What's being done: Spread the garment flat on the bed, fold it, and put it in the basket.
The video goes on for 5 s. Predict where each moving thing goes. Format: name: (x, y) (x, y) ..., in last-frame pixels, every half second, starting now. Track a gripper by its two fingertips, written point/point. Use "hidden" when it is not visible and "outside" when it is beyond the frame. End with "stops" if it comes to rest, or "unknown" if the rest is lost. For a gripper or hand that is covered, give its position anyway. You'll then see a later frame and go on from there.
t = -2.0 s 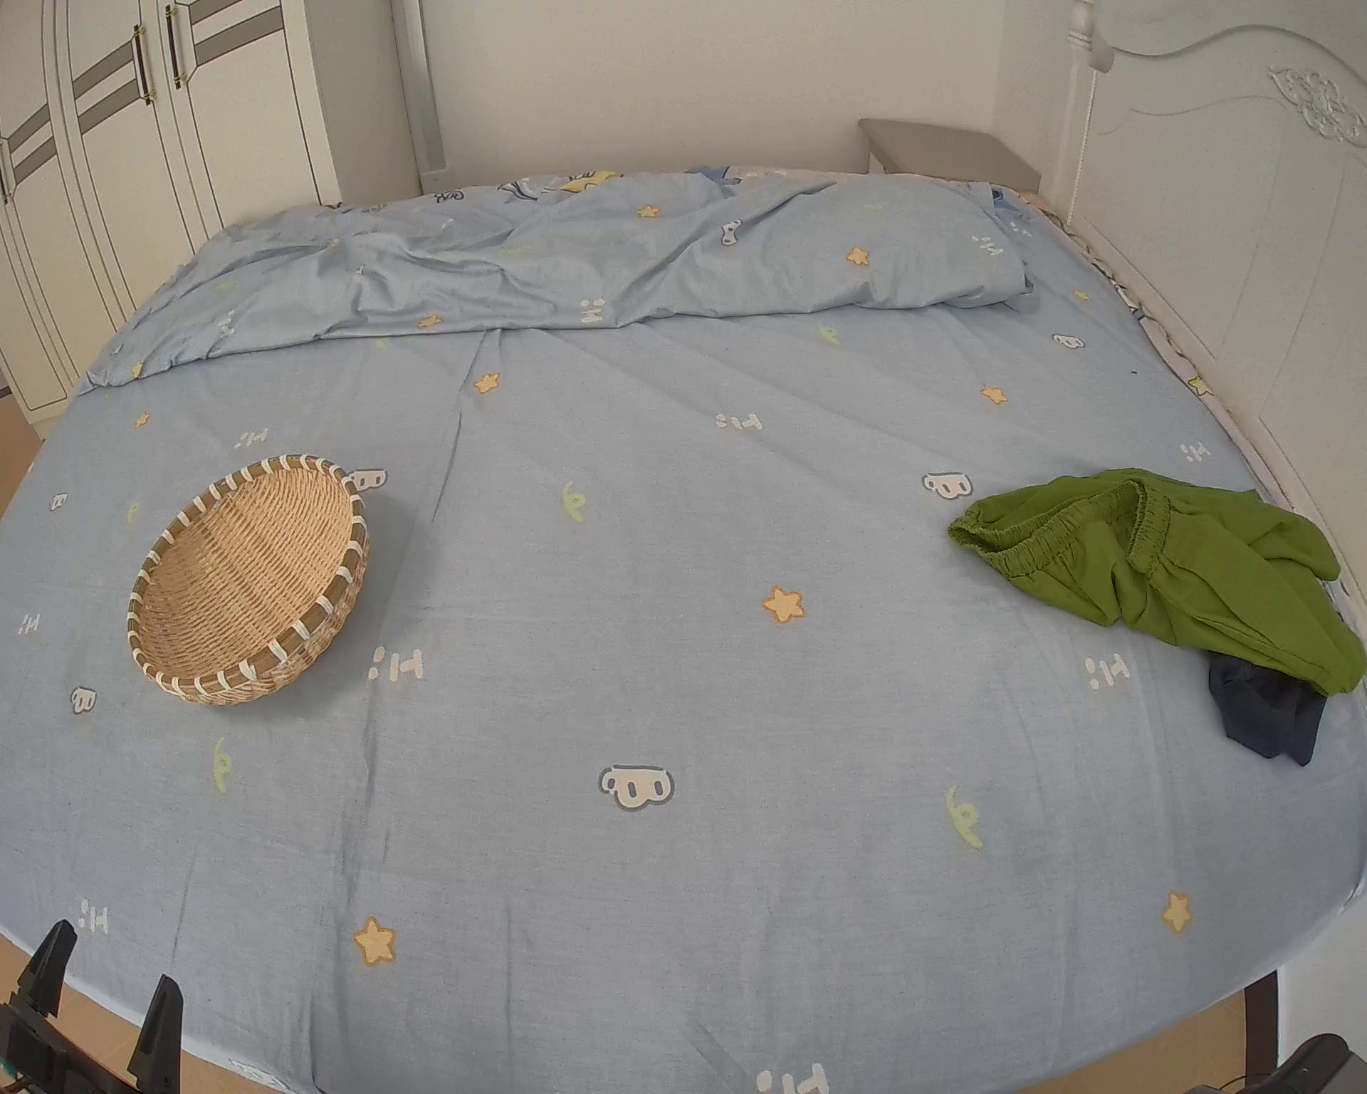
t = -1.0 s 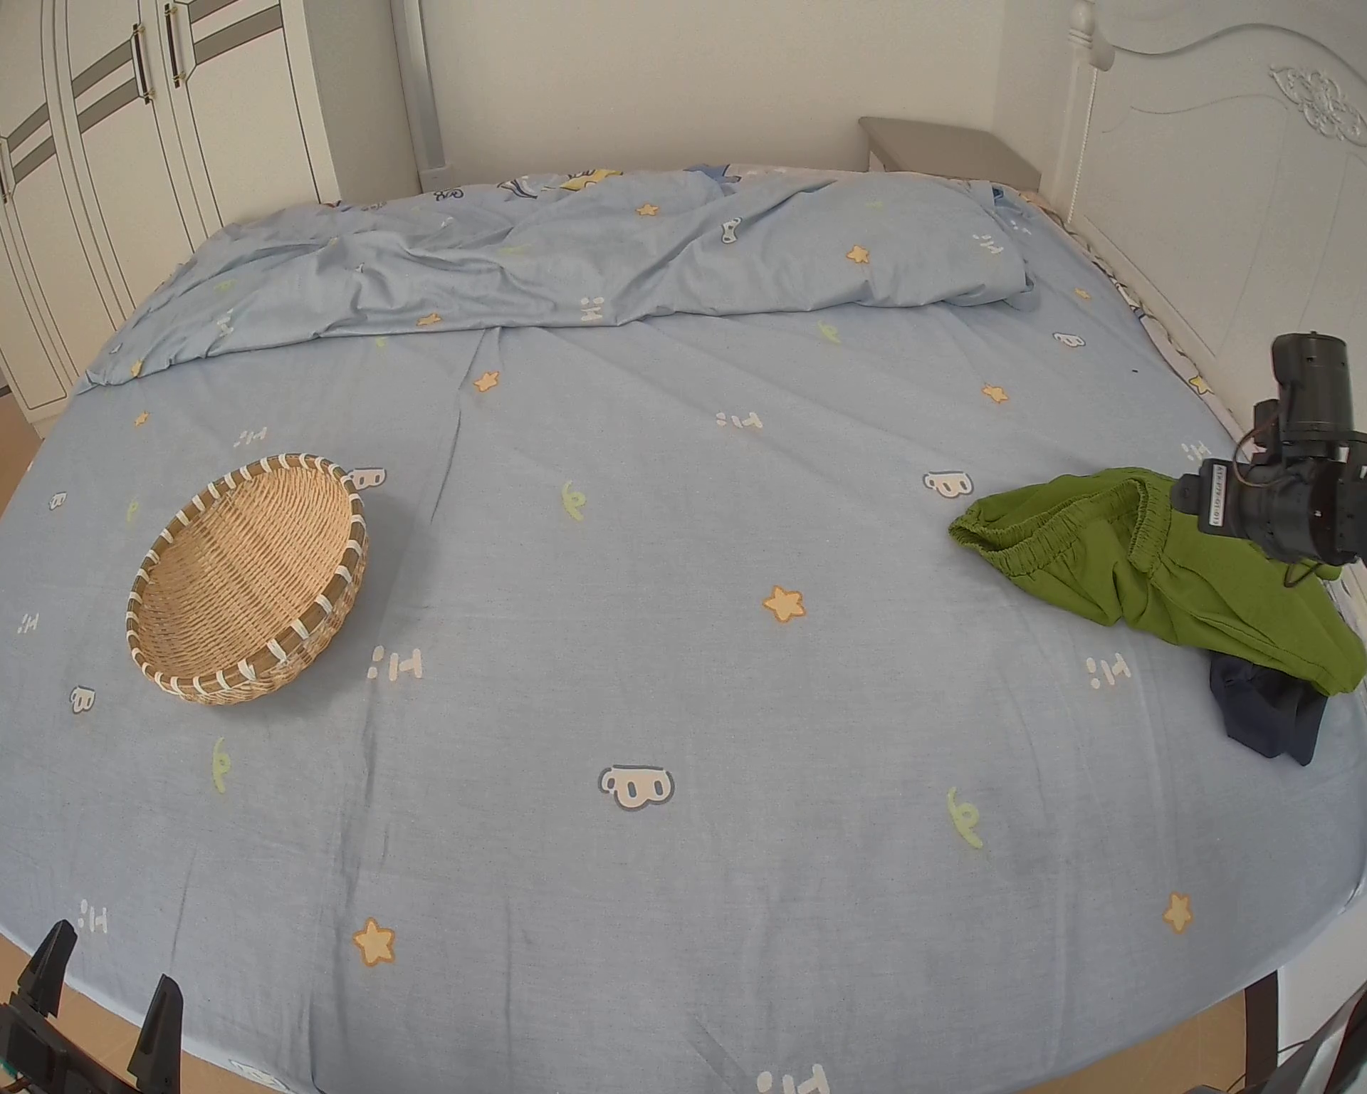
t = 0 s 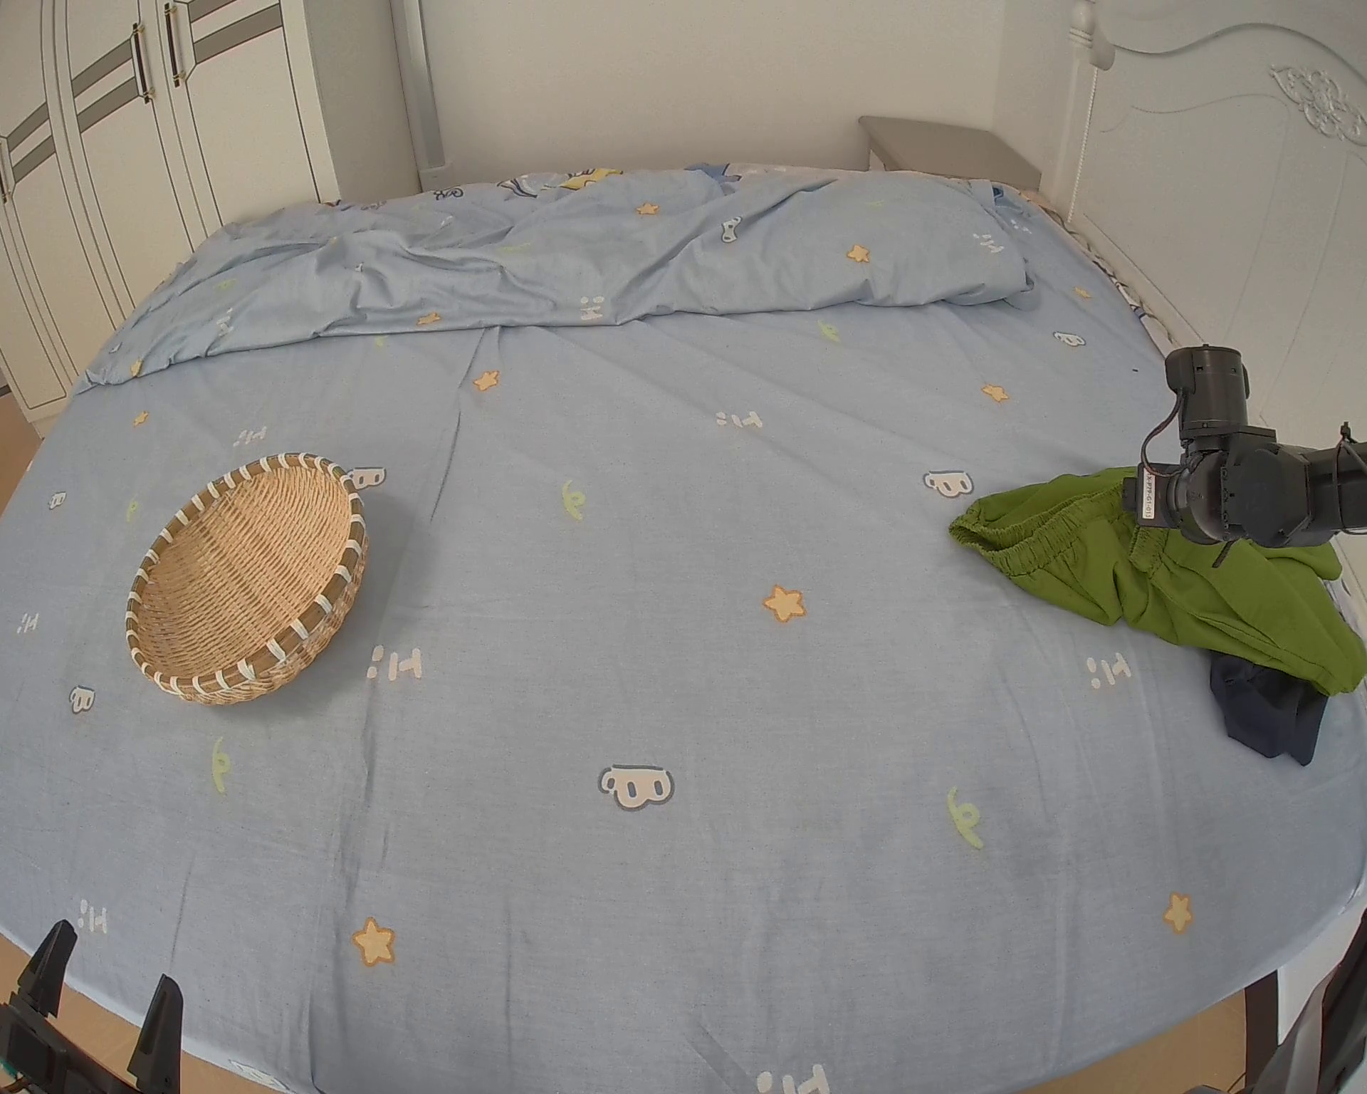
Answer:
green drawstring shorts: (1173, 564) (1173, 564) (1171, 562) (1170, 562) (1171, 560) (1157, 570) (1047, 651) (937, 732) (892, 765) stops
robot's left gripper: (65, 917)/(162, 974) (65, 917)/(162, 974) (65, 917)/(162, 974) (65, 917)/(162, 974) (65, 917)/(162, 974) (65, 917)/(162, 974) (65, 917)/(162, 974) (65, 917)/(162, 974) (65, 917)/(162, 974) (67, 918)/(165, 977) (10, 845)/(66, 926)
robot's right gripper: (1128, 499)/(1214, 502) (1118, 510)/(1203, 511) (1134, 518)/(1182, 518) (1156, 506)/(1166, 506) (1168, 514)/(1179, 514) (1121, 490)/(1133, 496) (902, 506)/(920, 514) (680, 699)/(715, 703) (664, 687)/(827, 711) (999, 505)/(1083, 592) (1131, 539)/(1176, 602)

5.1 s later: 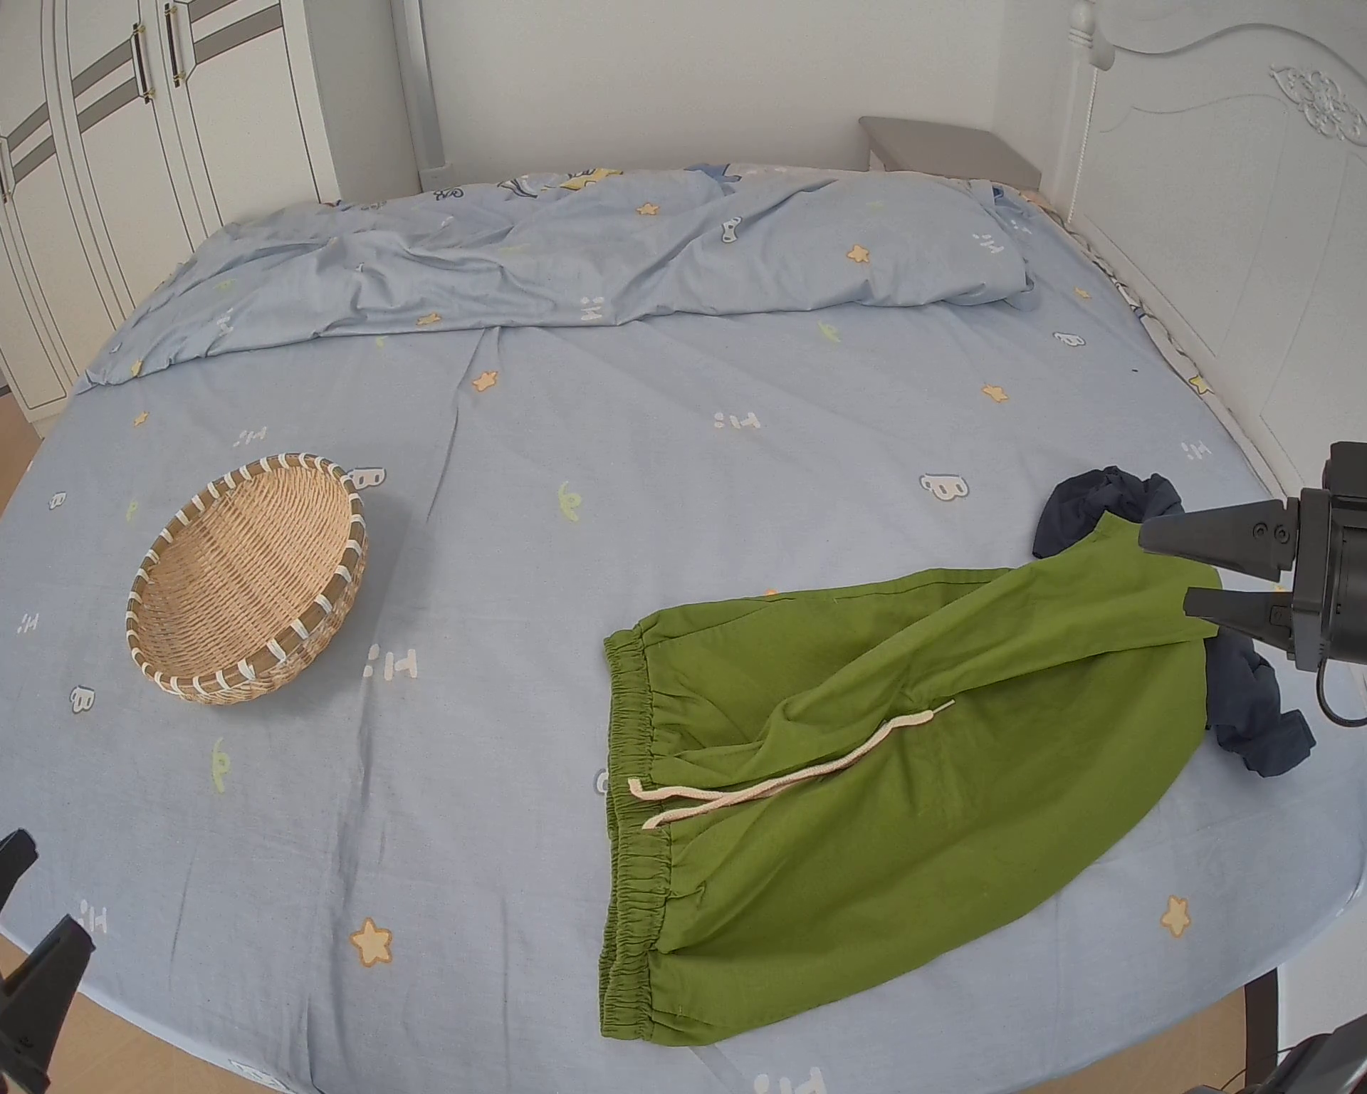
green drawstring shorts: (889, 767) (889, 767) (889, 767) (889, 767) (889, 767) (881, 759) (834, 735) (769, 769) stops
robot's left gripper: (23, 824)/(67, 913) (348, 885)/(402, 964) (554, 983)/(616, 1065) (587, 954)/(659, 1012) (618, 962)/(676, 1004) (634, 957)/(642, 959) (440, 808)/(445, 802) (368, 843)/(372, 840) (389, 839)/(394, 837) (385, 829)/(390, 827) (381, 825)/(386, 823)
robot's right gripper: (1138, 539)/(1181, 601) (1144, 561)/(1186, 604) (1151, 596)/(1192, 627) (1154, 603)/(1194, 631) (1153, 604)/(1194, 633) (1155, 600)/(1195, 630) (1172, 583)/(1209, 618) (1146, 659)/(1196, 685) (1083, 819)/(1145, 831) (1034, 818)/(1094, 834) (1032, 804)/(1063, 814)

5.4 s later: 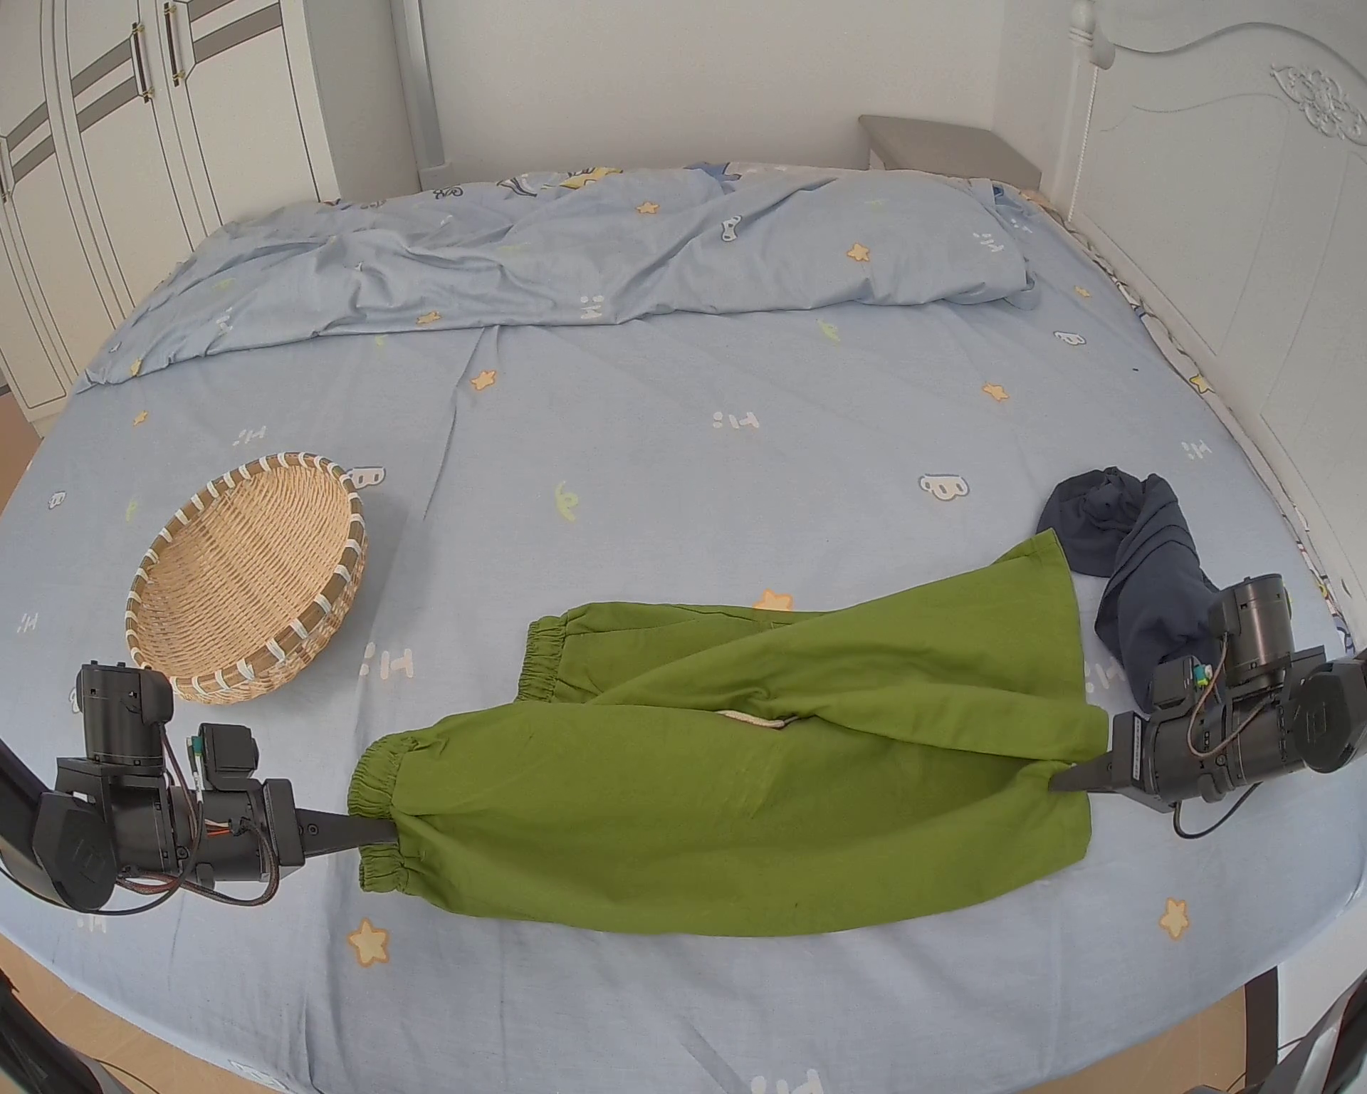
green drawstring shorts: (763, 765) (731, 729) (726, 716) (726, 718) (726, 718) (726, 718) (726, 718) (726, 718) (726, 718) (728, 720) (747, 744)
robot's left gripper: (381, 823)/(385, 821) (374, 803)/(378, 800) (381, 792)/(386, 790) (387, 801)/(391, 798) (389, 804)/(393, 801) (388, 801)/(392, 799) (386, 800)/(391, 797) (388, 802)/(393, 799) (384, 796)/(388, 793) (384, 796)/(388, 793) (382, 843)/(386, 839)
robot's right gripper: (1046, 783)/(1049, 785) (1032, 647)/(1035, 649) (990, 605)/(994, 606) (957, 598)/(1011, 622) (1045, 555)/(1085, 590) (1047, 716)/(1076, 730) (1009, 720)/(1036, 728) (992, 714)/(1020, 719) (981, 715)/(1006, 719) (1001, 724)/(1002, 724) (1040, 750)/(1042, 752)

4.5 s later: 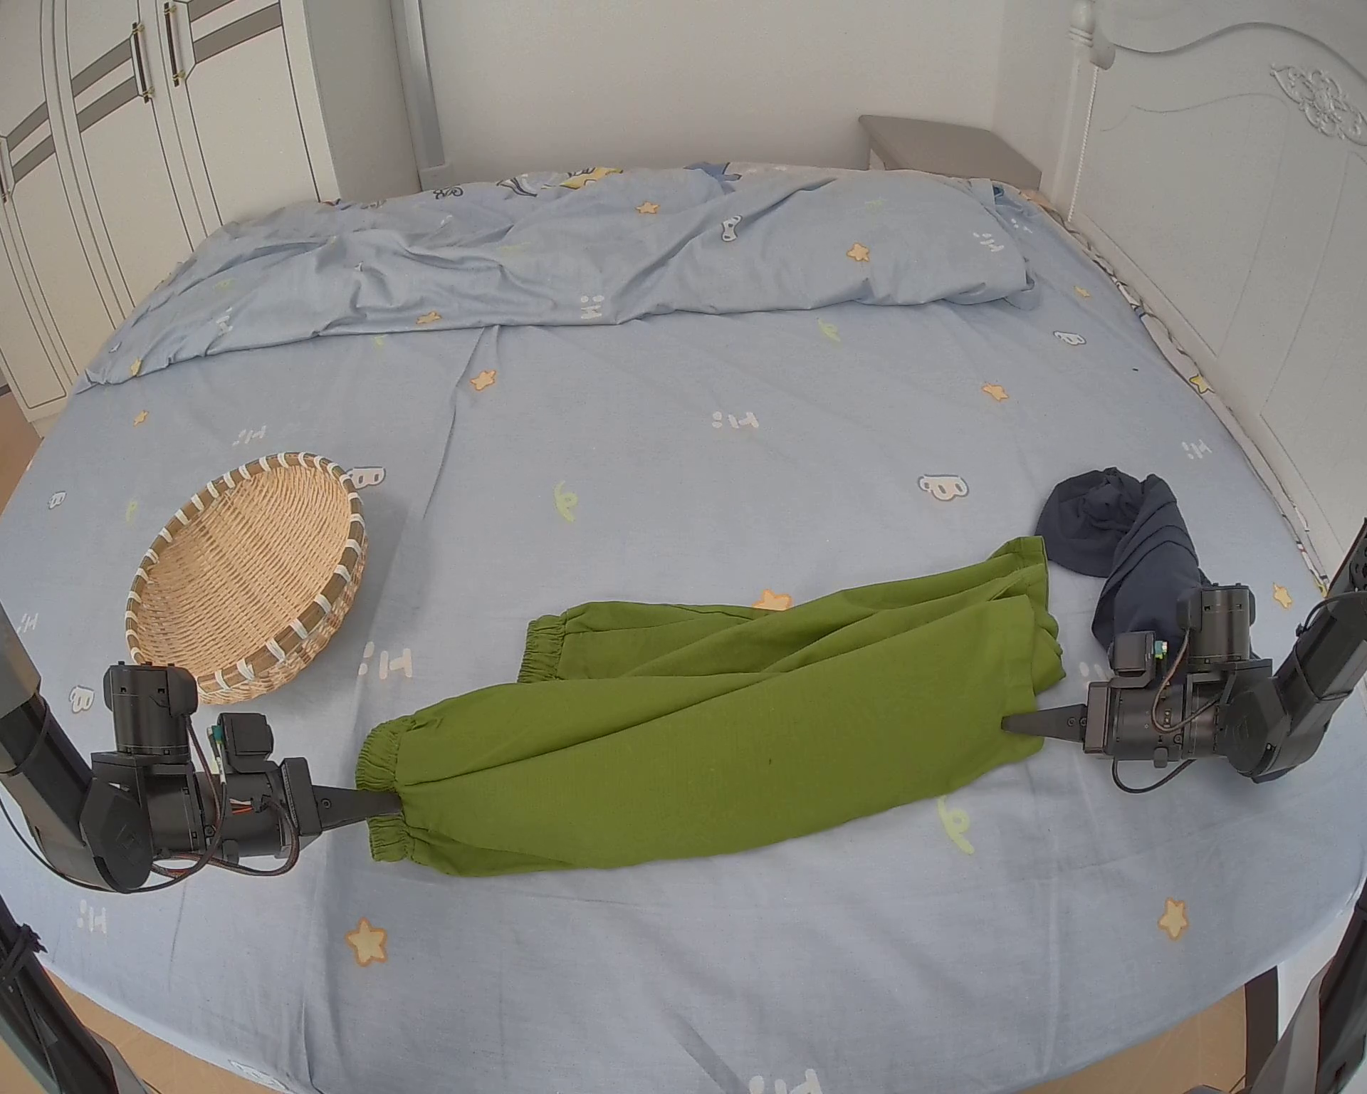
green drawstring shorts: (728, 720) (747, 744) (765, 808) (769, 844) (769, 854) stops
robot's left gripper: (384, 796)/(388, 793) (382, 843)/(386, 839) (375, 929)/(380, 925) (384, 1000)/(390, 998) (394, 988)/(400, 986) (397, 991)/(403, 988) (360, 977)/(410, 950) (328, 809)/(371, 764) (400, 618)/(460, 569) (455, 641)/(527, 602) (486, 668)/(560, 633)
robot's right gripper: (1001, 724)/(1002, 724) (1040, 750)/(1042, 752) (1096, 842)/(1098, 844) (1092, 935)/(1094, 936) (1089, 976)/(1092, 977) (1078, 981)/(1097, 986) (1080, 949)/(1119, 958) (1142, 786)/(1176, 784) (1118, 487)/(1152, 495) (1041, 470)/(1080, 479) (1039, 477)/(1079, 487)

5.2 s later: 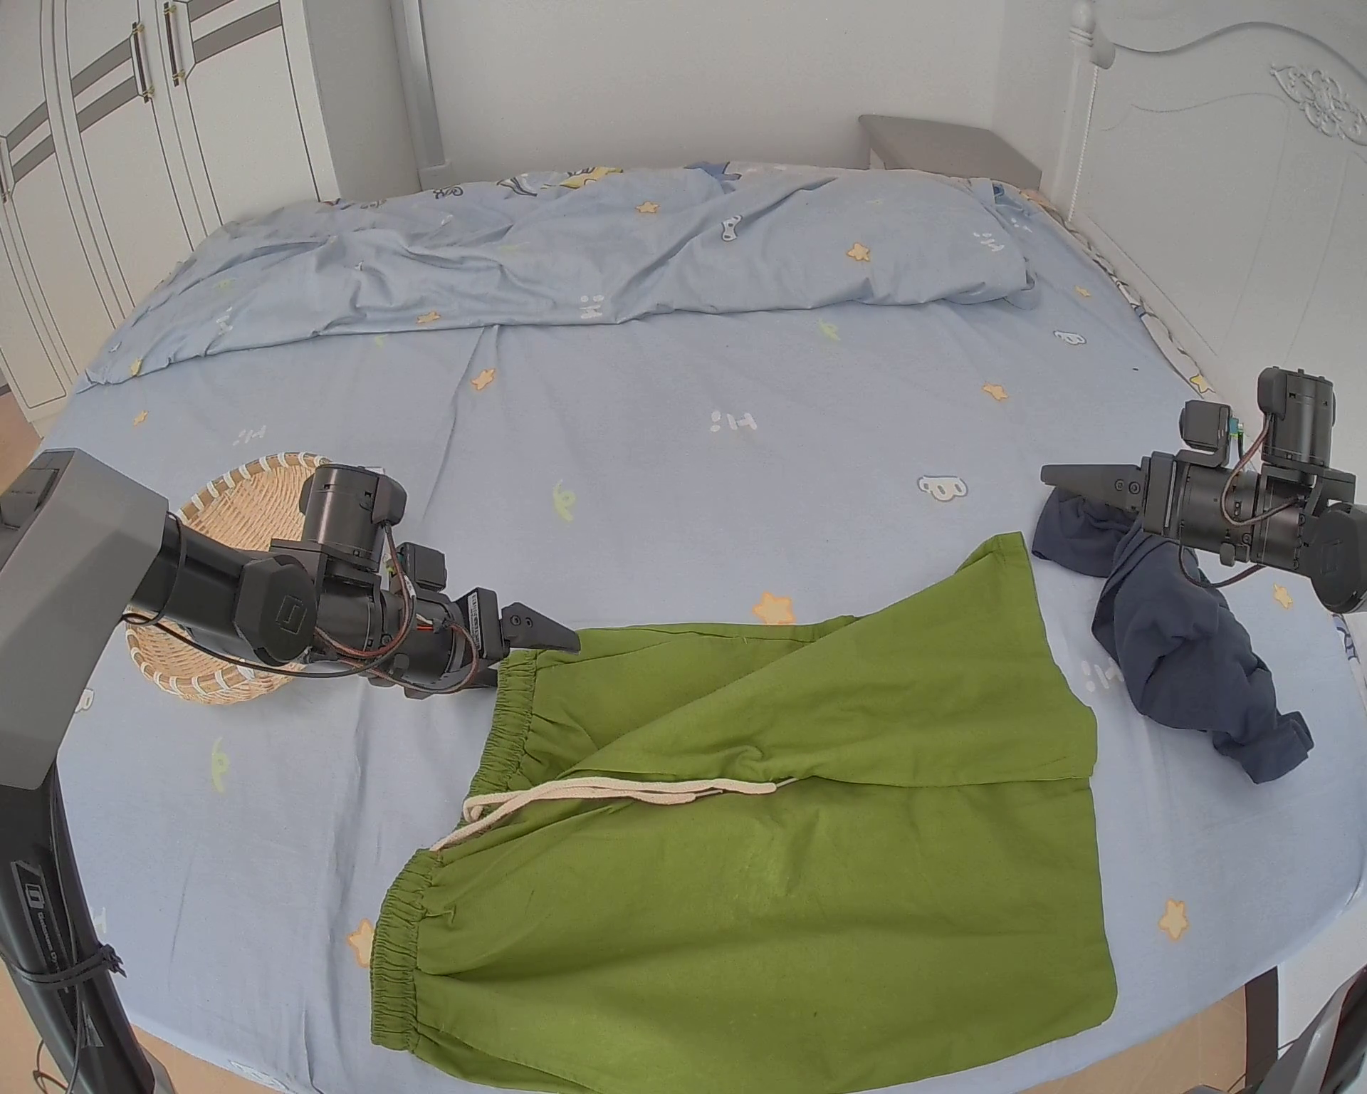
green drawstring shorts: (767, 857) (767, 855) (762, 849) (758, 842) (754, 836) (751, 830) (748, 824) (746, 799) (745, 776) (743, 775) (743, 786)
robot's left gripper: (495, 672)/(570, 639) (527, 654)/(535, 650) (509, 631)/(517, 626) (498, 618)/(506, 614) (497, 616)/(505, 611) (497, 614)/(505, 610) (487, 601)/(496, 597) (451, 577)/(459, 573) (436, 551)/(444, 546) (434, 545)/(442, 539) (409, 558)/(474, 515)
robot's right gripper: (1039, 477)/(1079, 487) (1038, 478)/(1078, 487) (1026, 468)/(1066, 478) (981, 523)/(1027, 533) (966, 540)/(1013, 549) (964, 551)/(993, 556) (983, 540)/(987, 541) (970, 491)/(975, 491) (983, 455)/(987, 456) (983, 454)/(988, 455) (953, 454)/(1020, 463)

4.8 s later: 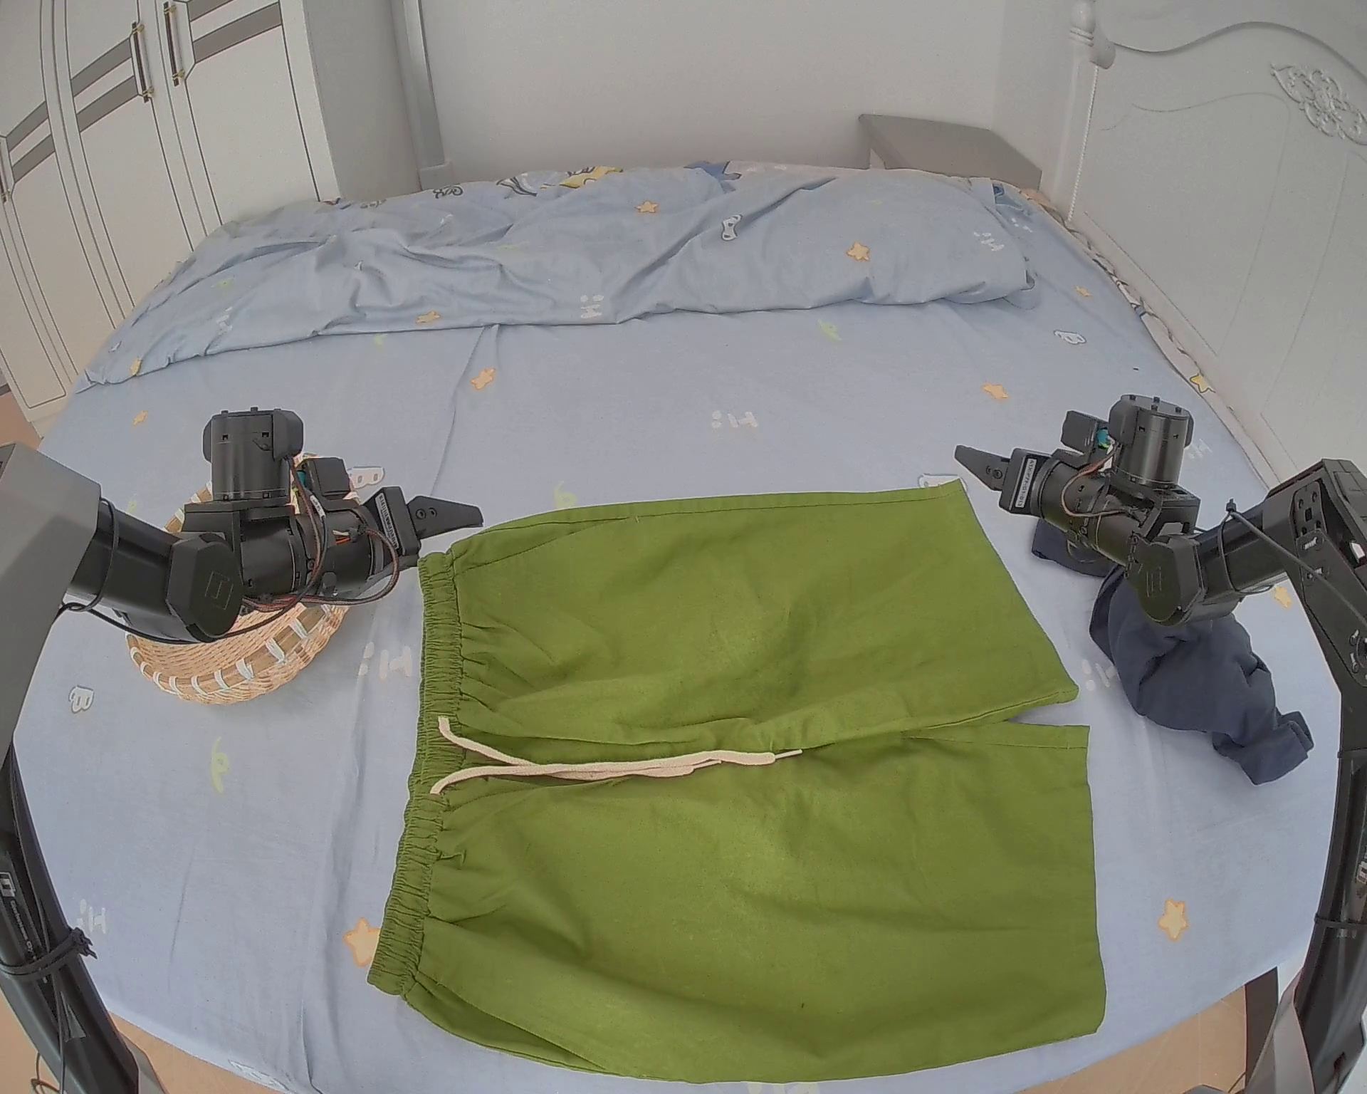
robot's left gripper: (411, 551)/(469, 512) (409, 540)/(477, 493) (378, 730)/(445, 675) (357, 977)/(407, 946) (381, 1004)/(443, 992) (392, 971)/(454, 950) (410, 962)/(416, 959) (405, 969)/(412, 966) stops
robot's right gripper: (953, 455)/(1011, 462) (983, 435)/(1050, 452) (1036, 586)/(1096, 612) (1053, 902)/(1104, 905) (1058, 956)/(1103, 946) (1060, 954)/(1104, 944) (1059, 960)/(1102, 953) (1020, 1014)/(1079, 1002) (1012, 1038)/(1075, 1028) (1005, 1038)/(1066, 1033) (1047, 1029)/(1051, 1029)

